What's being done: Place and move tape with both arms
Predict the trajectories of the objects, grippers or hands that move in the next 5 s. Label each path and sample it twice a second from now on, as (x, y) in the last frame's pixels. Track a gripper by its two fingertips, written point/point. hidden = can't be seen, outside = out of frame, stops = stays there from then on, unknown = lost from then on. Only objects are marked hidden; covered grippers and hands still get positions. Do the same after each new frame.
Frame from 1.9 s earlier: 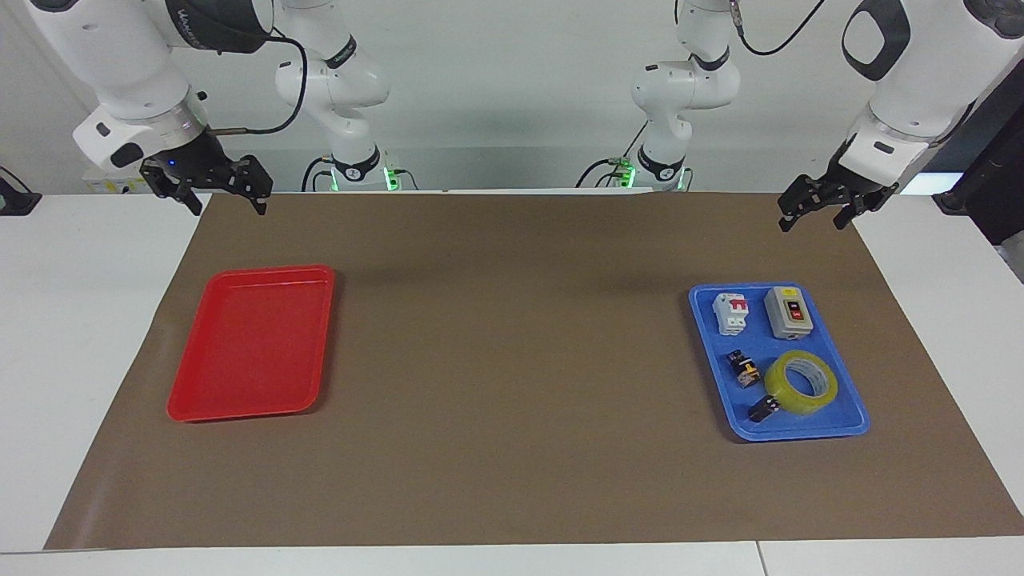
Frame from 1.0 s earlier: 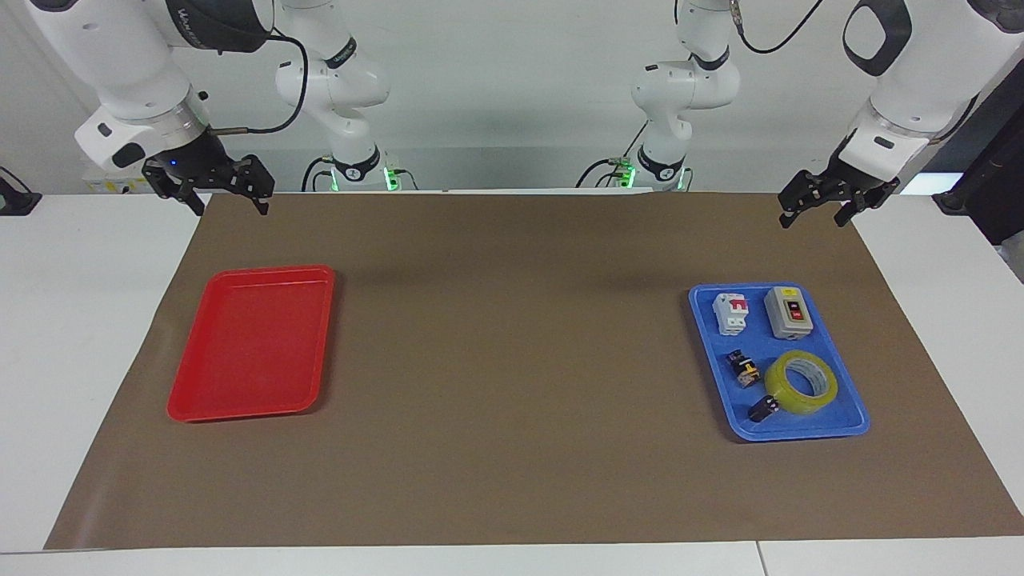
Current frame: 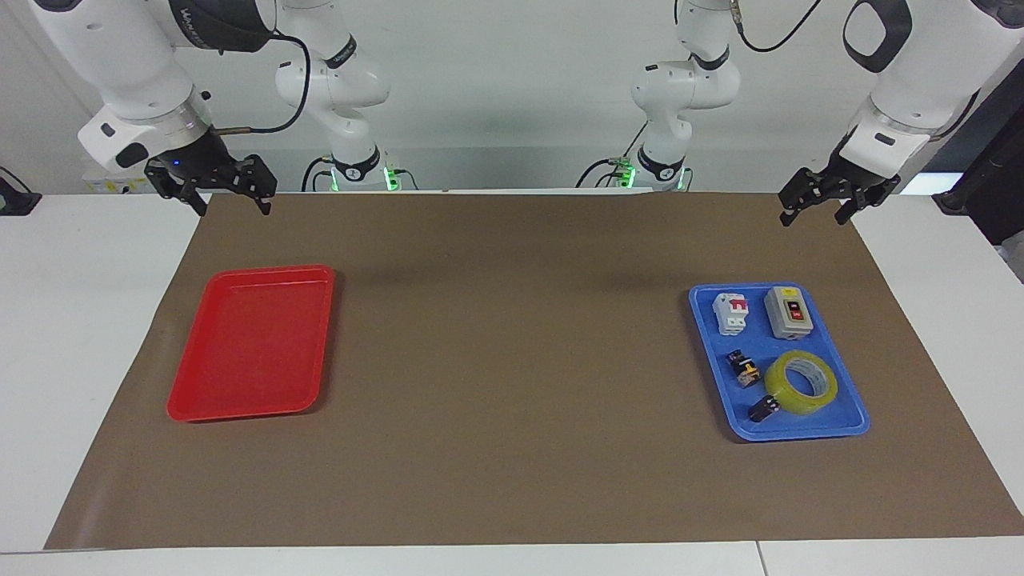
yellow tape roll: (802, 382) (802, 382) (802, 382) (802, 382) (802, 382) (802, 382) (802, 382) (802, 382) (797, 378) (802, 355) (744, 326)
robot's left gripper: (788, 222)/(839, 219) (790, 220)/(841, 218) (792, 220)/(844, 217) (799, 220)/(850, 218) (806, 236)/(858, 233) (825, 313)/(874, 308) (823, 366)/(869, 361) (802, 380)/(843, 375) (805, 377)/(825, 375) (818, 363)/(828, 362) (754, 332)/(764, 329)

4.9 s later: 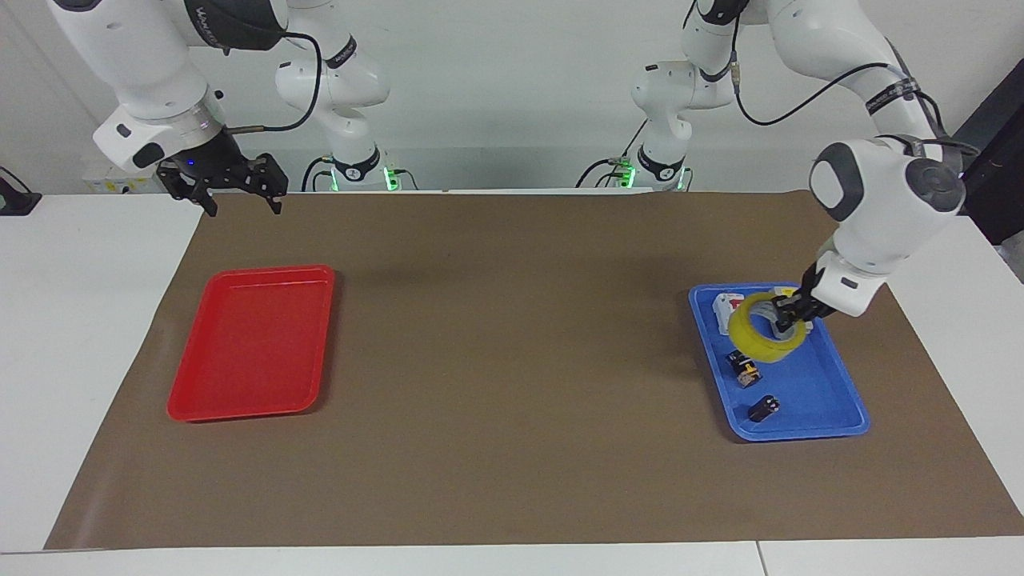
yellow tape roll: (768, 326) (650, 325) (557, 326) (530, 330) (526, 328) (526, 328) (526, 328) (526, 328) (524, 324) (507, 325) (408, 326)
robot's left gripper: (783, 328)/(793, 326) (642, 330)/(652, 328) (570, 327)/(580, 325) (543, 330)/(553, 329) (548, 323)/(584, 316) (657, 297)/(705, 288) (767, 267)/(818, 261) (805, 229)/(856, 227) (796, 229)/(847, 227) stops
robot's right gripper: (216, 212)/(275, 209) (216, 212)/(276, 209) (215, 211)/(275, 209) (214, 211)/(273, 209) (219, 218)/(278, 213) (367, 258)/(422, 250) (476, 325)/(523, 319) (486, 330)/(529, 324) (488, 327)/(518, 323) (495, 329)/(504, 328) (378, 337)/(389, 335)

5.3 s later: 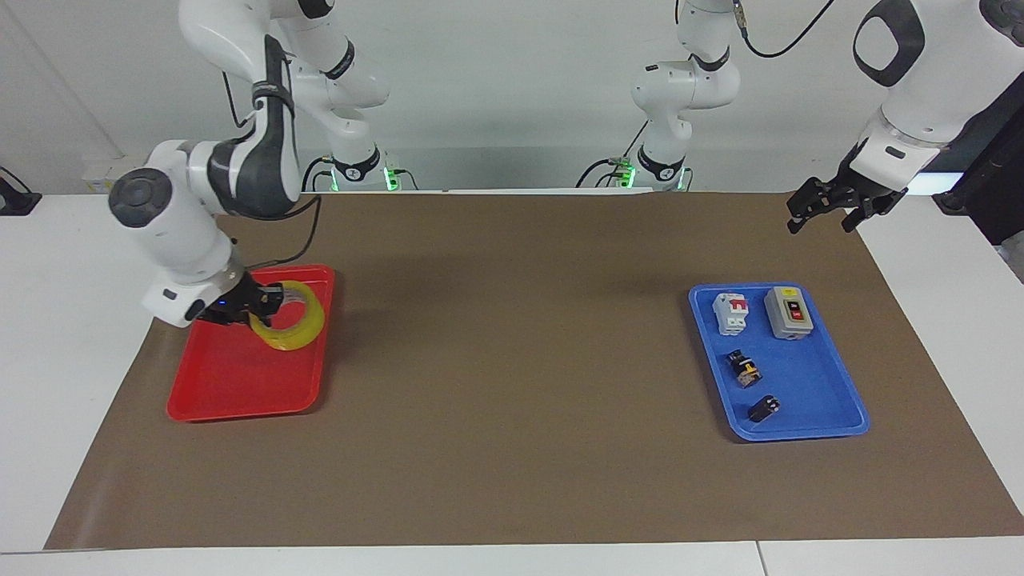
yellow tape roll: (286, 315) (248, 316) (260, 327) (268, 329) stops
robot's right gripper: (255, 326)/(267, 323) (210, 330)/(221, 327) (231, 336)/(241, 333) (240, 339)/(251, 336) (208, 336)/(257, 323) (176, 271)/(234, 259) (175, 213)/(237, 203) (185, 201)/(246, 196) (176, 199)/(238, 195) (179, 199)/(240, 195) (163, 203)/(225, 200)

